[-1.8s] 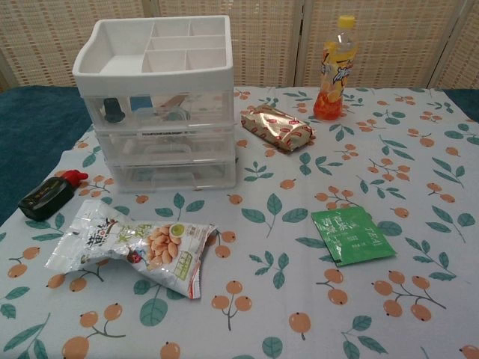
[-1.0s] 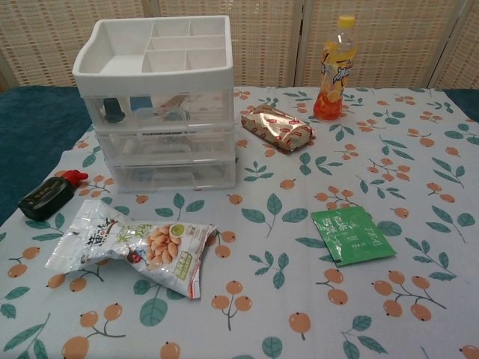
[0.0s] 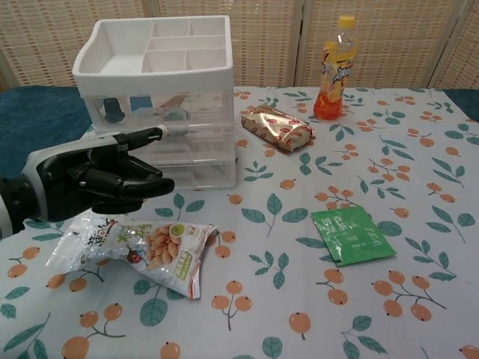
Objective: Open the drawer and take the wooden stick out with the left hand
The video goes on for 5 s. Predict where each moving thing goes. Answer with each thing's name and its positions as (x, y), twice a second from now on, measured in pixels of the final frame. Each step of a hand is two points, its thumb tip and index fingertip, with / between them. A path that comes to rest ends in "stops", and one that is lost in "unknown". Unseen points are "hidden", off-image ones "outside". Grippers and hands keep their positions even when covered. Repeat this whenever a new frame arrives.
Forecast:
clear plastic drawer: (160, 107) (160, 107) (160, 107) (160, 106) (161, 105) (161, 105) (160, 109) (159, 114) (156, 119) (151, 126) (148, 132)
wooden stick: (171, 104) (171, 104) (171, 104) (171, 102) (173, 101) (174, 100) (174, 104) (176, 108) (178, 113) (175, 120) (171, 125)
left robot hand: (172, 185)/(186, 130) (183, 160)/(183, 123) (180, 147)/(183, 118) (178, 135)/(183, 114) (176, 126)/(180, 111) (176, 124)/(181, 111) (172, 131)/(181, 115) (168, 138)/(180, 121) (162, 147)/(177, 130) (152, 158)/(171, 139) (137, 175)/(159, 148)

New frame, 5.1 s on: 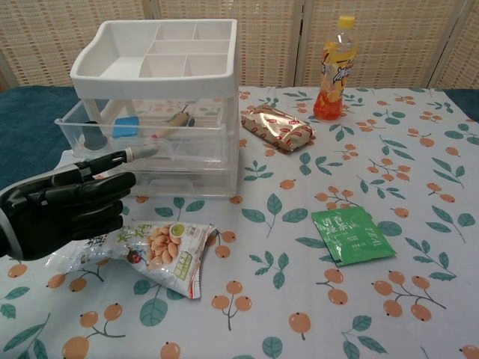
clear plastic drawer: (147, 132) (147, 132) (147, 132) (147, 132) (147, 132) (148, 135) (141, 146) (140, 148) stops
wooden stick: (171, 126) (171, 126) (171, 126) (171, 126) (171, 126) (172, 129) (166, 149) (172, 155) (175, 160) stops
left robot hand: (134, 179)/(156, 150) (86, 196)/(115, 159) (14, 198)/(49, 158) (13, 170)/(53, 103) (44, 174)/(94, 106) (66, 184)/(117, 137) (43, 203)/(103, 159) (32, 208)/(101, 153) (20, 185)/(92, 128) (30, 123)/(85, 83) (74, 94)/(112, 73)

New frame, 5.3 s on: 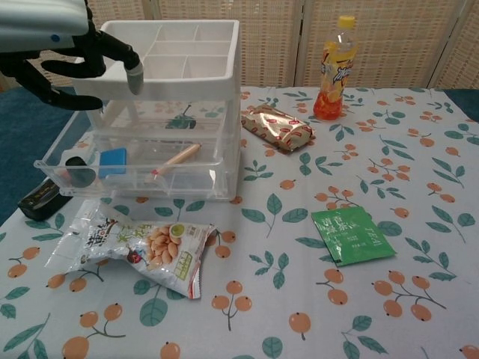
wooden stick: (174, 162) (174, 162) (175, 162) (176, 162) (178, 162) (177, 162) (170, 164) (158, 165) (152, 164) stops
left robot hand: (101, 104)/(137, 92) (126, 128)/(175, 121) (135, 147)/(192, 146) (144, 154)/(210, 149) (147, 155)/(216, 152) (147, 156)/(211, 156) (142, 159)/(194, 160) (141, 159)/(178, 161) (143, 161)/(169, 161) (145, 163)/(165, 162) (147, 162)/(162, 160)

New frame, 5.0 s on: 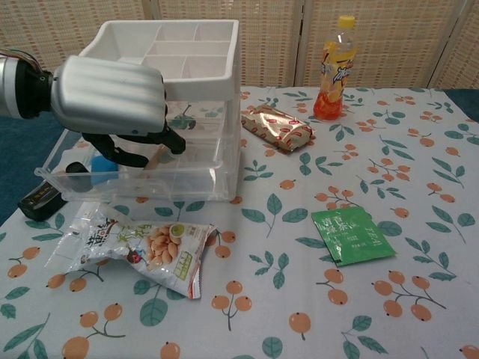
wooden stick: (154, 161) (152, 159) (152, 156) (141, 142) (108, 118) (48, 122) (13, 171) (10, 221) (29, 243) (46, 250) (46, 250)
left robot hand: (147, 162)/(162, 160) (146, 164)/(157, 158) (146, 160)/(155, 154) (135, 145)/(144, 137) (101, 123)/(109, 112) (41, 127)/(47, 116) (7, 177)/(11, 164) (6, 228)/(11, 214) (9, 243)/(25, 227) outside outside

